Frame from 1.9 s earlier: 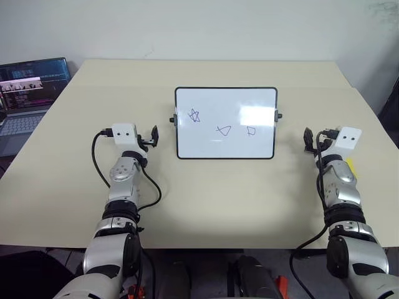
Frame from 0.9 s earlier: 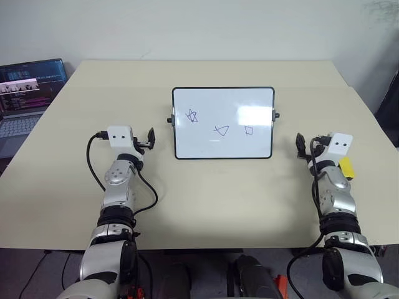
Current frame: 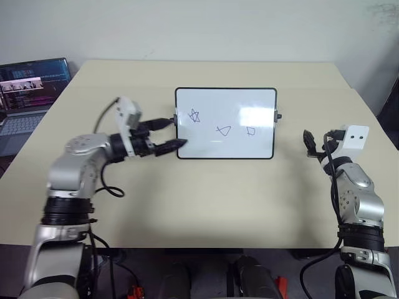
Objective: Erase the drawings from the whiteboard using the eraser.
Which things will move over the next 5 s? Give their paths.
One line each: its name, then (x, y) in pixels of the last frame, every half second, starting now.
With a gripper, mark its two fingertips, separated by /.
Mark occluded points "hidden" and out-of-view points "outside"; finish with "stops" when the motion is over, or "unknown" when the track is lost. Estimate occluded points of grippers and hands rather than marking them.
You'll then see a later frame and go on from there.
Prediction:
yellow and black eraser: hidden (345, 169) (345, 169) (345, 169) (345, 169) (340, 162) (327, 142) (315, 122) (283, 101) (225, 98) (198, 105)
left gripper: (174, 121)/(188, 141) (245, 143)/(253, 166) (267, 153)/(273, 180) (266, 155)/(272, 182) (264, 157)/(270, 184) (249, 152)/(256, 178) (213, 137)/(224, 160) (177, 122)/(191, 142) (164, 118)/(182, 137) (159, 121)/(176, 142) (160, 126)/(176, 147)
right gripper: (304, 130)/(330, 131) (318, 125)/(345, 124) (347, 154)/(381, 130) (343, 159)/(371, 143) (338, 165)/(361, 156) (332, 160)/(350, 154) (320, 141)/(337, 136) (309, 123)/(324, 117) (277, 102)/(291, 96) (219, 101)/(232, 92) (193, 110)/(205, 100)

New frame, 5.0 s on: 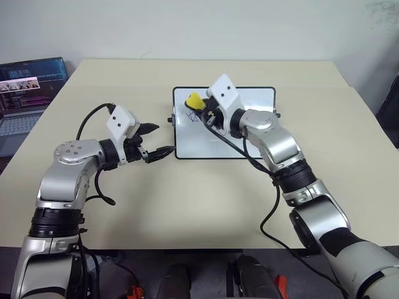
yellow and black eraser: (198, 105) (195, 108) hidden hidden hidden hidden (208, 101) (245, 116) (282, 132) (306, 142) (303, 145)
left gripper: (160, 126)/(176, 147) (160, 133)/(176, 153) (156, 131)/(173, 152) (152, 130)/(170, 150) (152, 125)/(171, 146) (152, 126)/(171, 147) (161, 121)/(179, 143) (162, 122)/(179, 143) stops
right gripper: (193, 110)/(205, 100) (190, 113)/(202, 103) (187, 122)/(199, 113) (183, 131)/(196, 122) (199, 108)/(212, 99) (185, 127)/(198, 118) (204, 105)/(216, 93) (241, 120)/(253, 109) (277, 135)/(290, 126) (301, 145)/(314, 136) (298, 147)/(311, 139)

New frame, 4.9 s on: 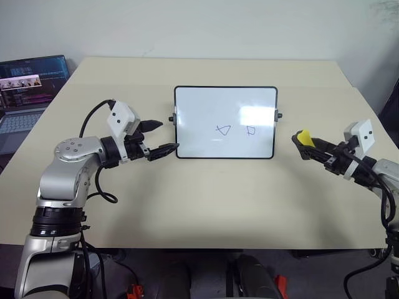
yellow and black eraser: (304, 145) (301, 146) (299, 146) (292, 136) (250, 124) (226, 117) (225, 114) (223, 117) (217, 132) (221, 127) (222, 133)
right gripper: (299, 147)/(312, 138) (296, 148)/(309, 140) (294, 148)/(307, 139) (287, 139)/(300, 130) (245, 127)/(258, 117) (221, 121)/(233, 111) (221, 119)/(233, 109) (219, 121)/(230, 112) (213, 136)/(225, 127) (217, 132)/(228, 122) (218, 137)/(230, 127)

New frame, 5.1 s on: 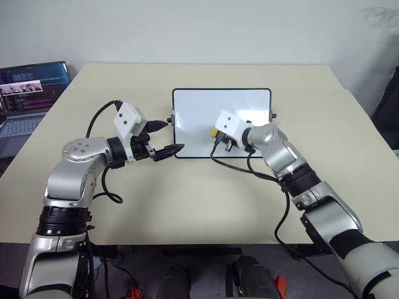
yellow and black eraser: (222, 135) (223, 132) (225, 129) (222, 146) (231, 112) (224, 140) (255, 129) (286, 117) (284, 127) (283, 130) (281, 133)
right gripper: (218, 140)/(229, 130) (219, 136)/(231, 126) (220, 133)/(232, 123) (218, 150)/(229, 140) (227, 116)/(239, 107) (220, 145)/(232, 135) (250, 133)/(262, 123) (280, 121)/(293, 111) (279, 130)/(292, 121) (277, 134)/(290, 124) (276, 137)/(289, 127)

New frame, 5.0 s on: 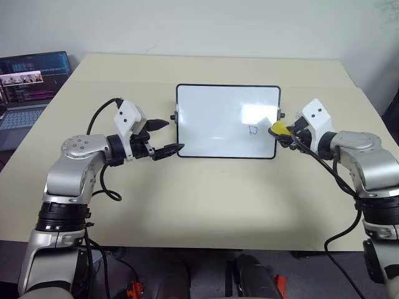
yellow and black eraser: (281, 133) (262, 120) (252, 113) (246, 138) (256, 124) (252, 135) (252, 144) (316, 137) (338, 151) (336, 161) (335, 161)
left gripper: (170, 123)/(185, 145) (172, 123)/(187, 145) (173, 124)/(188, 146) (173, 125)/(188, 147) (174, 125)/(188, 147) (174, 125)/(188, 147) (174, 125)/(188, 146) (224, 140)/(233, 166) (259, 148)/(266, 176) (266, 149)/(273, 179) (255, 142)/(264, 169)
right gripper: (276, 137)/(289, 127) (258, 125)/(270, 114) (247, 118)/(259, 107) (242, 143)/(254, 133) (251, 128)/(263, 118) (248, 140)/(260, 130) (248, 148)/(260, 138) (310, 140)/(325, 133) (332, 152)/(347, 146) (325, 162)/(349, 154) (319, 153)/(349, 145)

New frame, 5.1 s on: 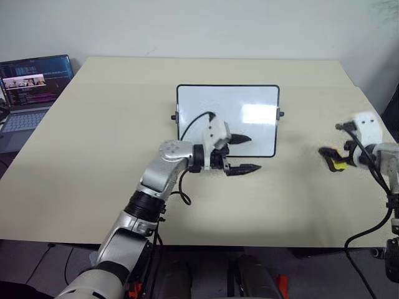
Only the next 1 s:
left gripper: (252, 140)/(262, 166) (149, 89)/(174, 101) (143, 119)/(167, 123)
right gripper: (319, 150)/(348, 143) (295, 117)/(322, 120) (291, 121)/(315, 124)

